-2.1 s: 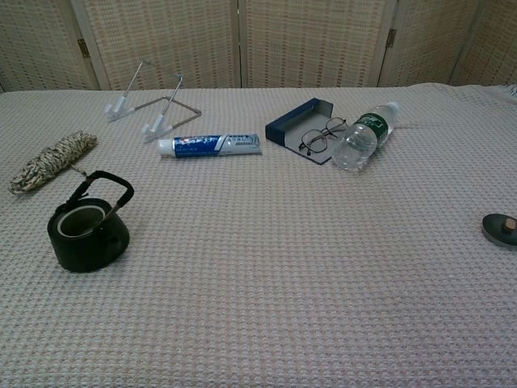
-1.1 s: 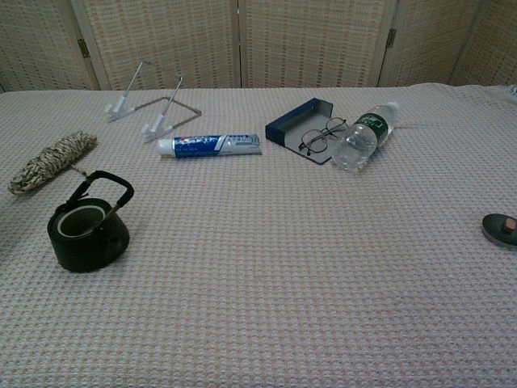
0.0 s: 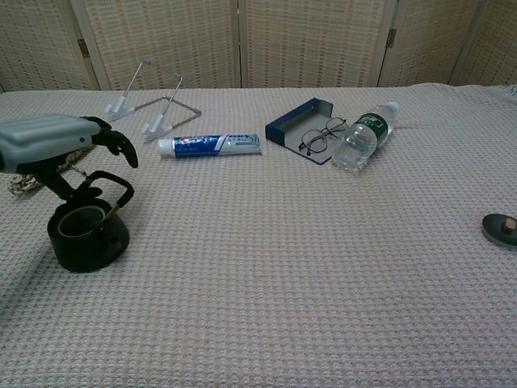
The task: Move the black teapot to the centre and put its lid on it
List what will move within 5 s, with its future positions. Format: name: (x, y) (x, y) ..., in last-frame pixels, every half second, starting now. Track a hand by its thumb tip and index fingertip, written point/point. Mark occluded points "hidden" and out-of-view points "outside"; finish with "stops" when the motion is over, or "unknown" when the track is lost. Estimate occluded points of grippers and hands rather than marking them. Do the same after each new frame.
black teapot: (90, 228) (90, 228) (89, 229) (137, 190) (194, 181) (249, 182) (285, 178) (283, 193) (282, 197) stops
left robot hand: (101, 192)/(135, 166) (112, 194)/(128, 183) (114, 187)/(122, 183) (108, 154)/(123, 147) (178, 135)/(187, 128) (245, 129)/(253, 123) (281, 138)/(290, 131) (283, 157)/(300, 138) (265, 181)/(307, 110) (227, 195)/(276, 124) (158, 183)/(206, 107)

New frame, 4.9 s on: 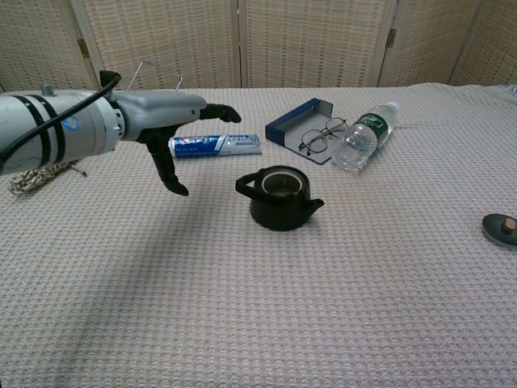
black lid with wooden knob: (505, 230) (505, 230) (505, 230) (505, 230) (505, 230) (505, 230) (505, 230) (507, 226) (421, 169) (311, 150) (281, 170)
left robot hand: (187, 194)/(240, 120) (43, 137)/(71, 51) outside outside outside outside outside outside outside outside outside
right robot hand: outside outside outside outside (515, 244)/(486, 202) (515, 251)/(484, 213) (515, 251)/(481, 216) (515, 245)/(484, 211) (428, 187)/(396, 157) (320, 165)/(289, 141) (298, 181)/(259, 160)

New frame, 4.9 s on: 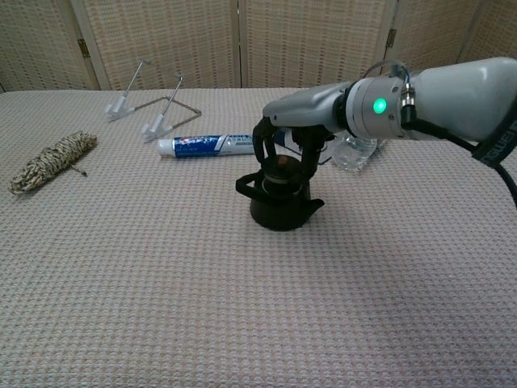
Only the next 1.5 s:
black lid with wooden knob: (281, 167) (281, 180) stops
right robot hand: (297, 179)/(261, 161) (301, 185)/(252, 154) (305, 171)/(260, 136) (474, 137)/(427, 57)

